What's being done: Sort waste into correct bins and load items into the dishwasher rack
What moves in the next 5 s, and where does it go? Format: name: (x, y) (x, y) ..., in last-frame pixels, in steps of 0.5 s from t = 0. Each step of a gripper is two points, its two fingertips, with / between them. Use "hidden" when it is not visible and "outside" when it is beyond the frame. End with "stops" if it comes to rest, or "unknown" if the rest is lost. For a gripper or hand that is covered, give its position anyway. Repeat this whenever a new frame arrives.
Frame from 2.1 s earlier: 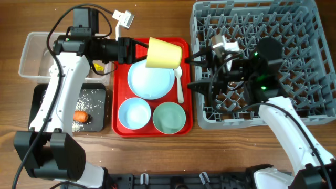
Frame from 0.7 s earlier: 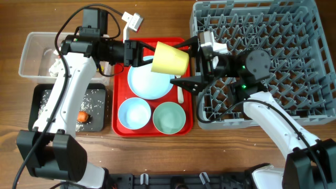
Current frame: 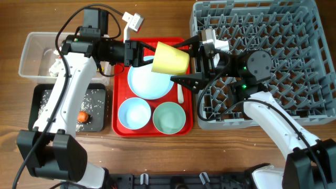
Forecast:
yellow cup: (171, 59) (171, 58) (171, 58) (170, 57) (170, 57) (173, 82) (175, 119) stops
green bowl: (169, 118) (169, 118) (169, 118) (169, 118) (169, 118) (172, 119) (176, 119) stops
robot's left gripper: (165, 56)/(165, 56) (165, 56)/(165, 56) (165, 56)/(165, 56) (165, 56)/(165, 56) (165, 56)/(165, 56) (162, 55)/(163, 56) (153, 59)/(153, 59) (140, 70)/(140, 70) (137, 68)/(137, 68) (151, 70)/(154, 70) (159, 101)/(163, 101)
robot's right gripper: (172, 79)/(170, 50) (168, 77)/(167, 52) (169, 71)/(168, 51) (169, 70)/(168, 51) (169, 69)/(169, 49) (169, 70)/(169, 51) (173, 69)/(172, 59) (204, 49)/(205, 45) (251, 48)/(261, 55) (253, 64)/(261, 67) (236, 76)/(245, 78)

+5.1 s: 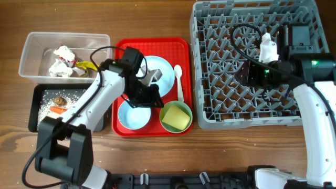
yellow cup: (176, 118) (177, 118) (177, 117) (177, 117) (169, 98) (168, 79) (166, 60) (162, 60) (159, 59) (162, 60) (162, 60)
robot's left gripper: (160, 105)/(163, 105) (169, 113)/(172, 113) (171, 117)/(173, 117) (175, 117)/(175, 118) (164, 101)/(164, 101) (165, 75)/(165, 75) (154, 66)/(154, 66) (154, 65)/(154, 65) (151, 64)/(151, 64) (154, 65)/(154, 65) (154, 65)/(154, 65)
robot's right gripper: (236, 76)/(246, 78) (235, 76)/(246, 78) (234, 76)/(248, 78) (234, 75)/(248, 78) (233, 76)/(248, 78) (216, 78)/(226, 75) (208, 77)/(210, 63) (188, 67)/(187, 48) (177, 67)/(176, 47) (173, 73)/(170, 50) (170, 75)/(167, 51)

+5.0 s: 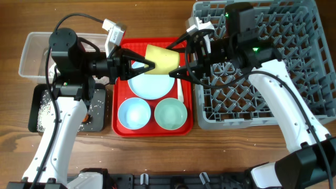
yellow cup: (162, 60) (162, 60) (161, 60) (160, 59) (160, 57) (159, 58) (159, 59) (159, 60) (190, 48) (221, 35) (244, 25)
robot's right gripper: (170, 75)/(167, 51) (163, 77)/(159, 55) (162, 74)/(158, 54) (161, 70)/(158, 56) (162, 70)/(157, 48) (161, 67)/(157, 51) (161, 67)/(157, 50) (162, 68)/(157, 51) (172, 57)/(170, 41) (204, 31)/(216, 28) (244, 25)/(264, 28)

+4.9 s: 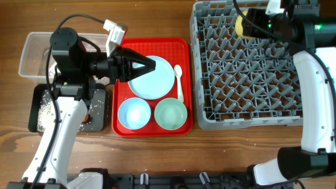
yellow cup: (246, 25) (237, 27) (229, 32) (225, 37) (225, 39) stops
light blue bowl: (134, 113) (134, 113) (134, 113) (134, 113) (134, 113) (134, 113) (134, 113) (134, 113) (134, 113) (135, 109) (138, 97)
robot's left gripper: (155, 64)/(154, 67) (155, 64)/(155, 65) (155, 65)/(155, 66) (155, 68)/(155, 69) (156, 68)/(155, 69) (156, 67)/(155, 69) (155, 61)/(155, 62) (118, 96)/(124, 94) (112, 111)/(122, 107) (121, 121)/(125, 119) (118, 105)/(118, 105)
robot's right gripper: (244, 23)/(263, 25) (230, 29)/(249, 30) (221, 32)/(238, 31) (219, 32)/(236, 32) (220, 39)/(236, 38) (215, 40)/(239, 39) (215, 32)/(241, 31) (211, 61)/(236, 59) (182, 89)/(204, 81) (182, 89)/(204, 80) (177, 83)/(195, 76)

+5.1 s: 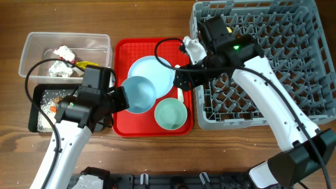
light blue bowl: (138, 94) (144, 92) (150, 90) (155, 87) (203, 24) hidden (268, 14) (266, 14) (261, 18) (252, 25) (247, 29)
robot's left gripper: (122, 99)/(122, 99) (134, 98)/(135, 98) (135, 97)/(136, 97) (133, 90)/(144, 89) (116, 79)/(145, 76) stops
robot's right gripper: (174, 85)/(192, 77) (160, 95)/(177, 84) (162, 89)/(164, 88) (168, 80)/(168, 80) (223, 17)/(224, 17) outside (280, 5)/(280, 5) (279, 14)/(279, 14) (265, 21)/(269, 19) (246, 31)/(266, 19) (238, 36)/(262, 28)

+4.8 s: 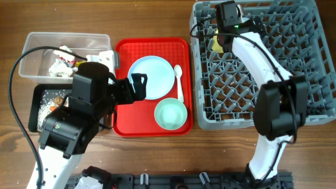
green bowl: (171, 114) (171, 114) (171, 114) (171, 114) (171, 114) (181, 98) (193, 80) (204, 76) (214, 73) (212, 74) (210, 72)
robot's left gripper: (117, 79)/(145, 76) (117, 79)/(145, 76) (117, 77)/(145, 74) (125, 96)/(151, 93) (148, 117)/(166, 115) (161, 106)/(161, 106) (181, 81)/(181, 81) (186, 71)/(186, 71) (201, 75)/(201, 75) (198, 78)/(198, 78) (196, 74)/(196, 74)
robot's right gripper: (240, 39)/(263, 28) (254, 31)/(254, 31) (240, 55)/(241, 55) (239, 63)/(241, 63) (238, 63)/(241, 63) (235, 64)/(238, 65) (218, 71)/(228, 73) (225, 60)/(237, 58) (219, 64)/(233, 61) (224, 67)/(227, 66) (225, 67)/(225, 67)

